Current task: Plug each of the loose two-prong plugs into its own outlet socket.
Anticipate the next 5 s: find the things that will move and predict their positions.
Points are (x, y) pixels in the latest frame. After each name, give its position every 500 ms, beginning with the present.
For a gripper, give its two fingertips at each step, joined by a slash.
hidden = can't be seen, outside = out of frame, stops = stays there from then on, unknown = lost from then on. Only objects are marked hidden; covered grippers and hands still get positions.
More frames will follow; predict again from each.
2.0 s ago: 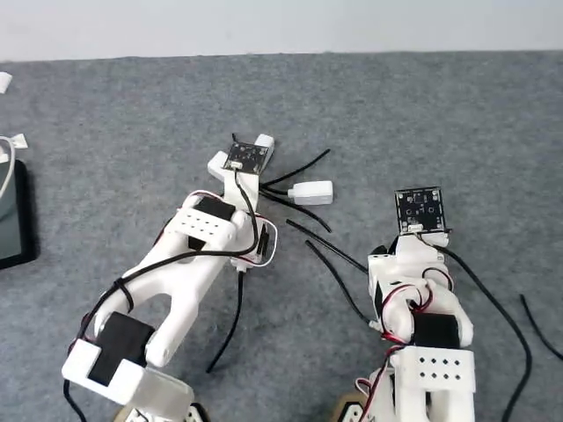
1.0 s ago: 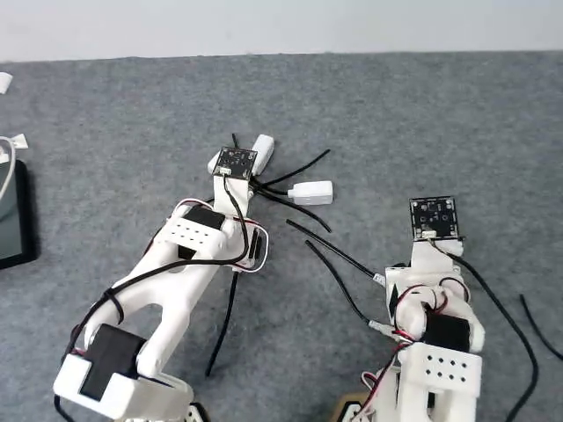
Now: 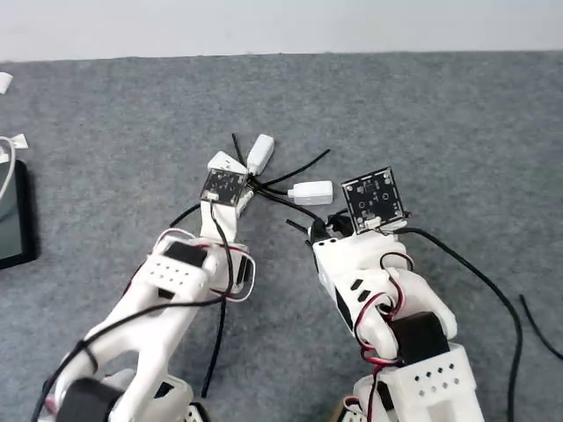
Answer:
white outlet socket with black cord: (230, 265) (230, 265) (230, 265) (230, 265) (230, 265) (230, 265) (231, 268) (235, 276) (239, 285) stops
white two-prong plug with black cord: (327, 273) (296, 262) (265, 252) (243, 245) (238, 244) (238, 244) (239, 244) (241, 249) (242, 256) (244, 269) (275, 273)
left gripper: (211, 269)/(239, 274) (189, 280)/(216, 283) (168, 291)/(193, 292) (155, 297)/(180, 297) stops
right gripper: (322, 267)/(333, 263) (292, 257)/(302, 253) (261, 247)/(271, 244) (239, 240)/(249, 238) (234, 239)/(244, 236) (234, 239)/(244, 237) (235, 239)/(245, 237) (237, 243)/(247, 242) (238, 250)/(248, 249) (240, 263)/(250, 260) (271, 266)/(280, 263)

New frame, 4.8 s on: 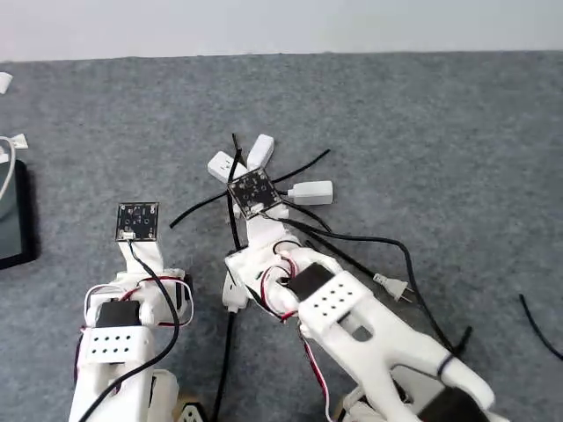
white two-prong plug with black cord: (245, 280) (321, 262) (335, 287) (338, 294) (340, 296) stops
right gripper: (240, 273)/(250, 269) (317, 255)/(326, 254) (330, 279)/(340, 278) (333, 285)/(344, 283) (335, 286)/(347, 284) (331, 288)/(349, 285) (330, 284)/(350, 280) (335, 289)/(354, 286) (334, 293)/(351, 290) (334, 293)/(348, 290) (334, 292)/(345, 289)

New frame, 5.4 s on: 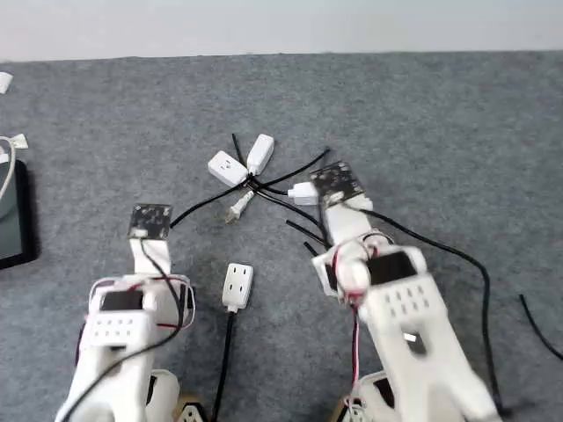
white outlet socket with black cord: (238, 287) (238, 287) (238, 287) (238, 287) (238, 287) (238, 287) (238, 287) (263, 288) (291, 296) (292, 305) (296, 313)
white two-prong plug with black cord: (340, 292) (283, 295) (261, 293) (254, 282) (248, 268) (241, 266) (243, 264) (275, 258) (305, 262) (293, 270) (297, 275)
left gripper: (158, 301)/(183, 302) (167, 296)/(185, 309) (180, 315)/(195, 331) (176, 312)/(193, 326) (156, 296)/(179, 303) (156, 301)/(176, 306) stops
right gripper: (333, 287)/(344, 283) (275, 291)/(283, 284) (254, 290)/(261, 282) (249, 277)/(257, 272) (244, 262)/(254, 259) (238, 259)/(247, 258) (239, 257)/(249, 255) (271, 249)/(281, 248) (301, 252)/(311, 251) (289, 260)/(298, 258) (290, 267)/(300, 265)

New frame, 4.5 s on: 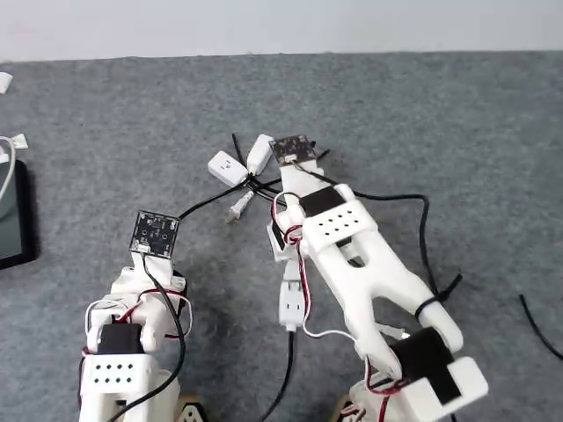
white outlet socket with black cord: (292, 305) (296, 313) stops
white two-prong plug with black cord: (293, 270) (297, 275) (335, 287) (387, 303) (387, 304) (387, 305) (383, 307) stops
right gripper: (289, 260)/(298, 258) (290, 267)/(300, 265) (328, 279)/(338, 277) (380, 292)/(391, 291) (378, 293)/(394, 291) (378, 300)/(396, 297) (375, 302)/(392, 299) (372, 301)/(388, 298) stops

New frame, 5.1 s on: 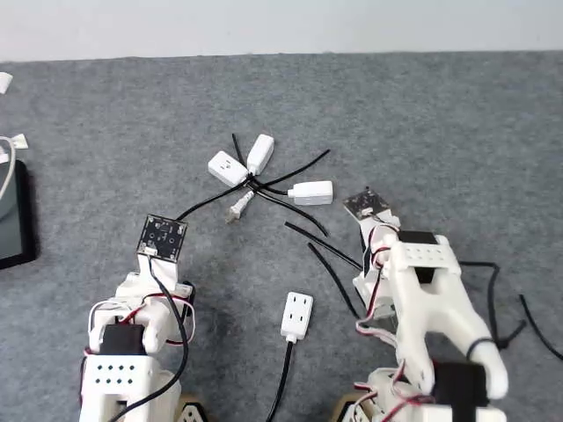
white two-prong plug with black cord: (382, 309) (382, 309) (370, 303) (359, 297) (312, 294) (298, 289) (306, 287) (274, 288) (284, 284) (293, 279) (302, 282)
left gripper: (161, 308)/(182, 314) (161, 308)/(182, 314) (160, 311)/(181, 318) (159, 315)/(180, 322) (177, 311)/(194, 323) (188, 308)/(201, 323) (187, 306)/(201, 322) (187, 307)/(201, 322) (185, 311)/(201, 325) (184, 315)/(201, 328) (180, 318)/(199, 331)
right gripper: (374, 303)/(384, 298) (374, 302)/(384, 297) (362, 297)/(373, 292) (351, 291)/(361, 287) (304, 289)/(312, 283) (291, 285)/(299, 279) (298, 282)/(307, 276) (266, 284)/(274, 277) (277, 280)/(285, 273) (288, 275)/(296, 270) (297, 278)/(306, 272)

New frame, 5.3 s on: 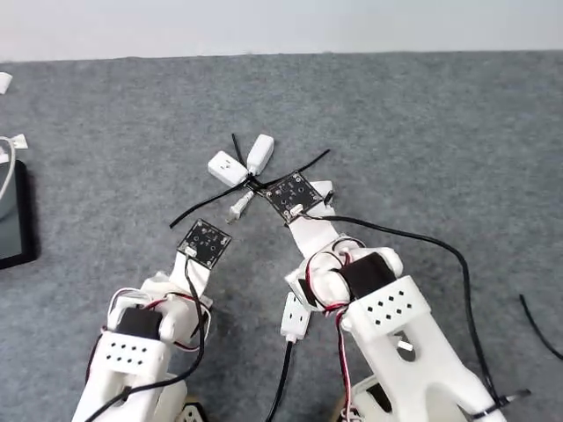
white outlet socket with black cord: (297, 316) (297, 316) (297, 316) (297, 316) (292, 317) (286, 318) (278, 303) (260, 257) stops
white two-prong plug with black cord: (304, 286) (292, 293) (339, 287) (386, 281) (396, 280) (396, 280) (396, 280) (396, 280) (390, 278) (358, 272) (327, 265)
left gripper: (176, 320)/(196, 331) (176, 319)/(196, 331) (215, 318)/(239, 331) (254, 318)/(282, 331) (266, 315)/(292, 327) (270, 312)/(295, 323) (266, 298)/(290, 306) (247, 257)/(275, 258) (240, 262)/(276, 264) (207, 286)/(241, 289) (175, 310)/(205, 314)
right gripper: (300, 281)/(309, 276) (288, 288)/(296, 282) (335, 281)/(345, 278) (383, 274)/(393, 273) (392, 273)/(403, 273) (392, 273)/(403, 273) (392, 273)/(403, 273) (392, 273)/(403, 273) (386, 271)/(397, 271) (355, 266)/(365, 264) (323, 260)/(333, 256)

